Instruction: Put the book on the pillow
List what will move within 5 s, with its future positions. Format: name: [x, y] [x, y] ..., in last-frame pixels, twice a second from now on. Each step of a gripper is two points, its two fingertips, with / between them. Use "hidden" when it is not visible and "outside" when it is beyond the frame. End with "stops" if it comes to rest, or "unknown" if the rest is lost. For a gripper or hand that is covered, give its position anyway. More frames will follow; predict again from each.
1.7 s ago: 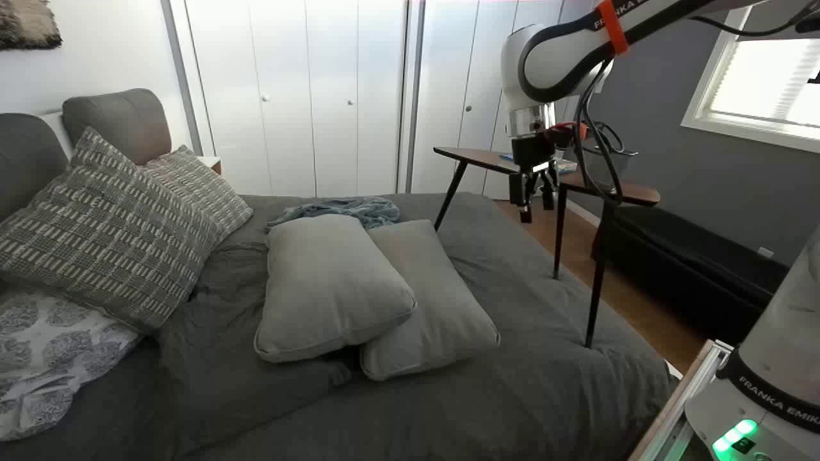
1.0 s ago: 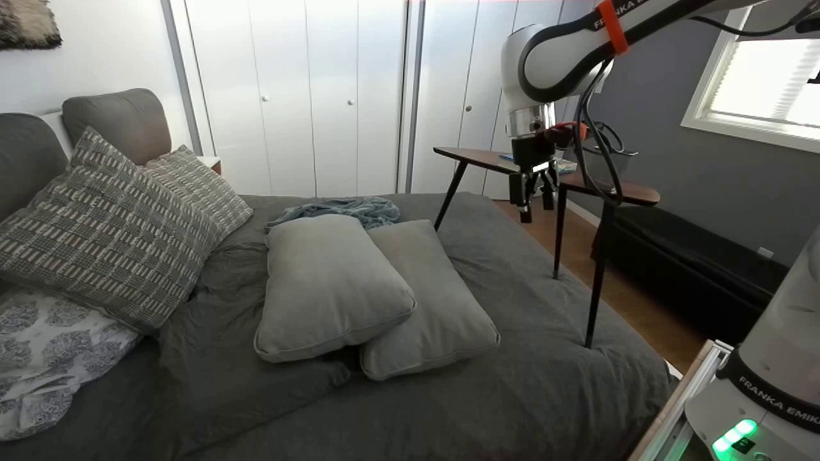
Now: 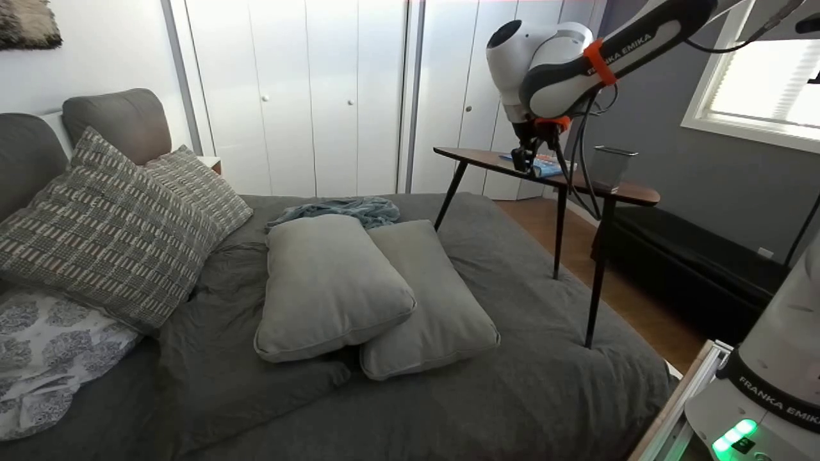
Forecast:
gripper: [552, 149]/[532, 173] [556, 145]/[535, 170] [559, 139]/[539, 166] [546, 134]/[529, 163] [541, 138]/[528, 167] [541, 140]/[531, 169] [538, 147]/[530, 175] [536, 149]/[531, 177] [541, 152]/[536, 175] [541, 156]/[537, 176] [539, 164]/[537, 174]

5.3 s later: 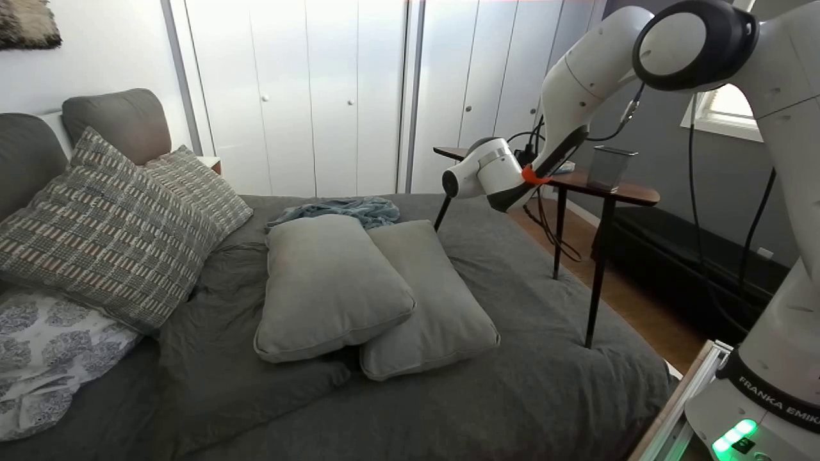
blue paperback book: [538, 164] [530, 164] [530, 164] [530, 163] [530, 162] [511, 154] [479, 143] [447, 132] [435, 152] [429, 181] [422, 206]
gripper: [534, 164]/[532, 174] [522, 163]/[520, 174] [524, 152]/[518, 177] [533, 144]/[525, 171] [530, 154]/[525, 171] [522, 153]/[519, 164] [492, 125]/[489, 136] [461, 125]/[456, 136] [469, 147]/[465, 158] [455, 166]/[454, 177] [438, 193]/[442, 203]

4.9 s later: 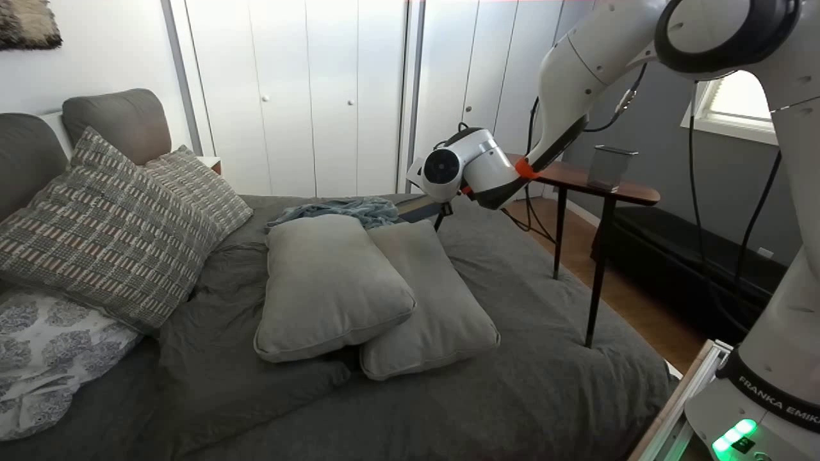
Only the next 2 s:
blue paperback book: [423, 206] [412, 203] [401, 202] [397, 213] [391, 227]
gripper: [439, 192]/[442, 202] [424, 185]/[429, 194] [414, 185]/[419, 194] [414, 204]/[418, 213] [406, 220]/[408, 231]

